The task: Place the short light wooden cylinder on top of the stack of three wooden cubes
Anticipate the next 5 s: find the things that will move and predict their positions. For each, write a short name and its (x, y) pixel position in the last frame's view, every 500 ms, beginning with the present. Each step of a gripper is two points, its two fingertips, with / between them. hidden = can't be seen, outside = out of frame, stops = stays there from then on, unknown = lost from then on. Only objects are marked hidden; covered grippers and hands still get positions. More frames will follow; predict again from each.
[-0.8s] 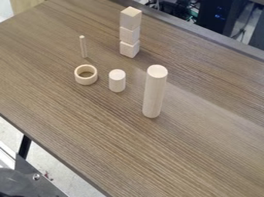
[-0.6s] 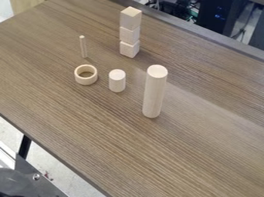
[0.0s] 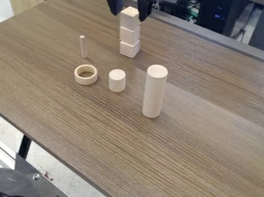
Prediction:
short light wooden cylinder: (117, 81) (117, 81) (117, 81) (117, 81) (117, 81) (117, 81) (116, 80) (119, 62) (134, 18) (142, 1) (145, 2)
black robot gripper: (115, 15)/(142, 21) (109, 29)/(136, 37) (104, 46)/(131, 56) (101, 63)/(127, 76) (104, 66)/(128, 80) (103, 69)/(127, 83) (104, 74)/(123, 85) (107, 66)/(123, 74) outside outside (138, 0)/(153, 4)

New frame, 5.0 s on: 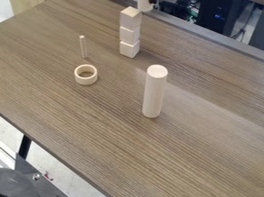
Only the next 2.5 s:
short light wooden cylinder: (145, 2) (140, 1) (135, 0) (134, 2) (133, 4) (133, 5)
black robot gripper: (138, 0)/(153, 4) (133, 0)/(148, 2) (129, 0)/(142, 1) (127, 0)/(141, 4) (126, 0)/(140, 7) (123, 0)/(142, 8)

